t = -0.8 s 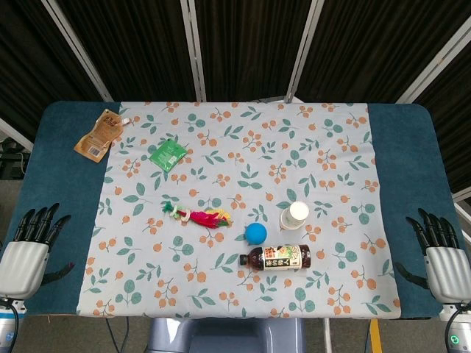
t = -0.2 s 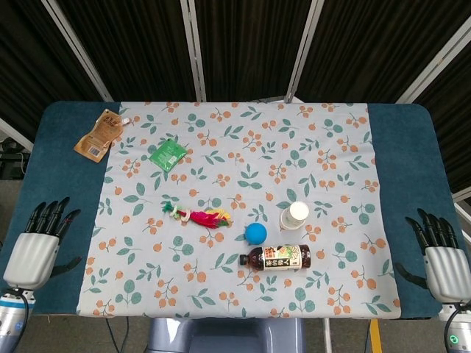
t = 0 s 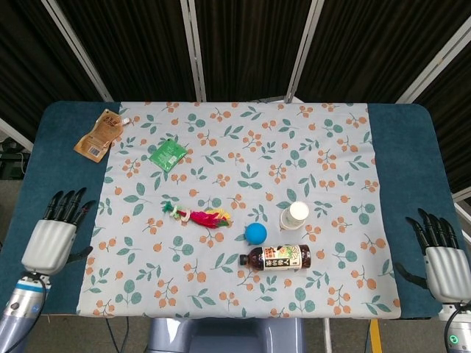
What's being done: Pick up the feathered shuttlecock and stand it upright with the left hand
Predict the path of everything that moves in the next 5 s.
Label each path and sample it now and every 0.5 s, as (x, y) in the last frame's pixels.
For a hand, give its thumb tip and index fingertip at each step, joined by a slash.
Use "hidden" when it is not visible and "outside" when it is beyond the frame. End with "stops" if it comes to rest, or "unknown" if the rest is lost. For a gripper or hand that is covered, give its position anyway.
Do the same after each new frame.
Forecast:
feathered shuttlecock: (199, 216) (199, 216) (199, 216) (199, 216) (199, 216) (199, 216) (199, 216) (199, 216) (199, 215) (197, 209) (188, 208)
left robot hand: (92, 248)/(95, 201) (156, 232)/(160, 199) (202, 223)/(208, 198) (213, 221)/(219, 197) (212, 219)/(217, 199) (212, 219)/(217, 201) (212, 219)/(216, 202) (214, 217)/(217, 204) (214, 215)/(217, 203) (206, 207)/(209, 198) (180, 202)/(183, 197)
right robot hand: (395, 263)/(406, 218) (398, 264)/(410, 218) (401, 264)/(414, 219) stops

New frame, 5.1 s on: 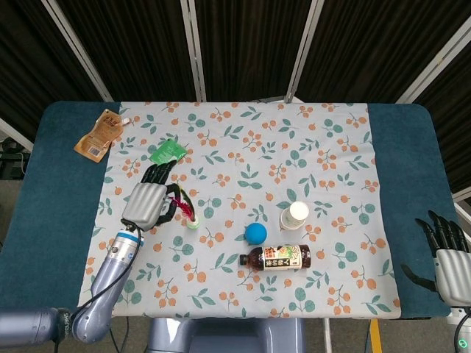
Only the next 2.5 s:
feathered shuttlecock: (185, 208) (179, 217) (176, 223) (174, 227) (159, 219) (158, 220)
left robot hand: (174, 201)/(177, 196) (172, 210)/(176, 208) (169, 217)/(173, 215) (163, 220)/(167, 219) (155, 237)/(158, 198) (116, 238)/(119, 192)

